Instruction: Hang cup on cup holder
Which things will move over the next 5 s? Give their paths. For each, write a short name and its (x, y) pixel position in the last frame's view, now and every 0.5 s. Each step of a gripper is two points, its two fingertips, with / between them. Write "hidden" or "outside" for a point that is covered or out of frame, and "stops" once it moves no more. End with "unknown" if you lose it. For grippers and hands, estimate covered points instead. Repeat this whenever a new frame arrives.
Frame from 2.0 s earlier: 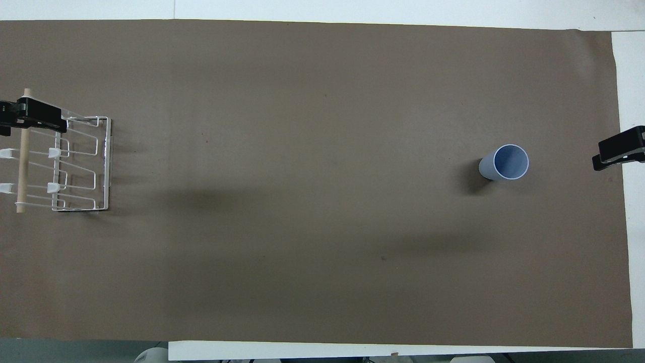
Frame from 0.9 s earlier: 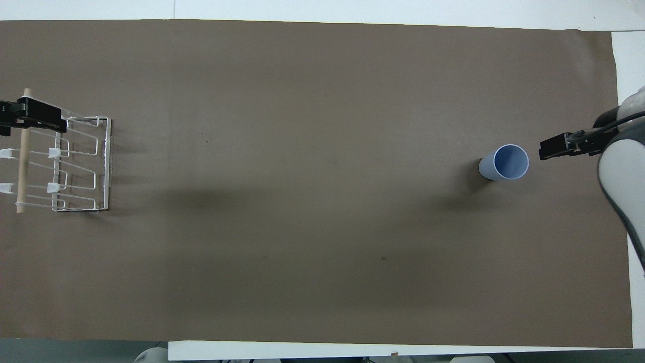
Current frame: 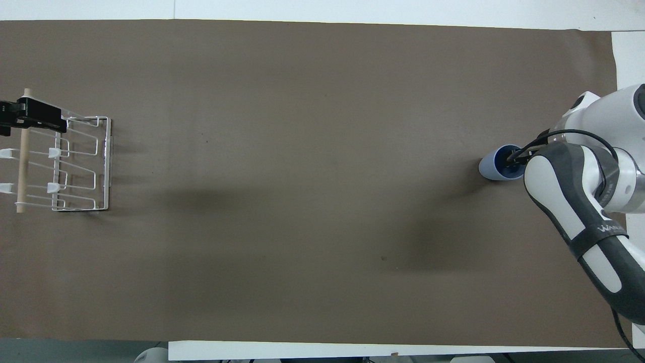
blue plastic cup: (504, 162) (504, 162) (488, 156) (417, 159) (354, 166) (336, 152) (314, 151) (306, 153) (309, 147) (305, 153) (305, 153)
robot's left gripper: (59, 125)/(7, 129) (59, 125)/(7, 129) (59, 125)/(7, 129) (60, 126)/(8, 129) (86, 125)/(38, 143) (161, 125)/(134, 168) (243, 117)/(236, 171) (276, 121)/(282, 173) (284, 119)/(292, 168) (299, 131)/(306, 180) (302, 137)/(307, 175)
robot's right gripper: (535, 160)/(505, 165) (518, 162)/(514, 163) (503, 152)/(502, 153) (431, 160)/(430, 160) (369, 172)/(368, 172) (353, 163)/(351, 162) (330, 163)/(328, 162) (319, 166)/(318, 165) (325, 161)/(324, 160) (319, 166)/(318, 165) (320, 166)/(318, 164)

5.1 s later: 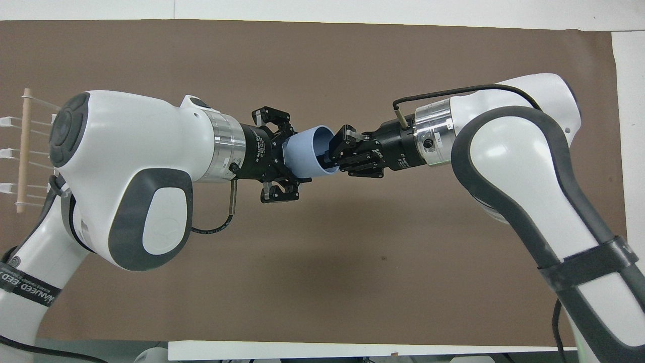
blue plastic cup: (305, 153) (291, 148) (208, 146) (103, 131) hidden hidden hidden hidden hidden hidden hidden
robot's left gripper: (301, 138)/(306, 176) (282, 133)/(287, 171) (196, 133)/(200, 168) (65, 107)/(69, 145) (10, 85)/(8, 122) (17, 84)/(11, 118) (13, 86)/(7, 120) (31, 88)/(23, 120) (34, 89)/(25, 121) (34, 81)/(23, 122) (19, 65)/(5, 108)
robot's right gripper: (320, 167)/(317, 164) (375, 158)/(347, 144) (540, 133)/(495, 124) outside/(590, 154) (640, 164)/(580, 160) stops

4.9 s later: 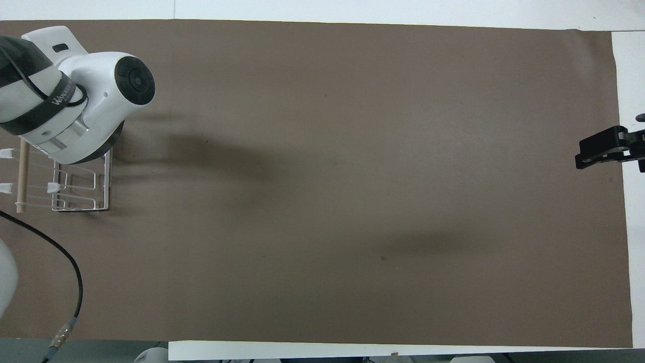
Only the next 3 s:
robot's left gripper: (22, 66)/(10, 109) (40, 72)/(20, 113) (81, 97)/(52, 134) (79, 125)/(31, 150) (79, 134)/(25, 139) (56, 131)/(1, 132) (50, 121)/outside

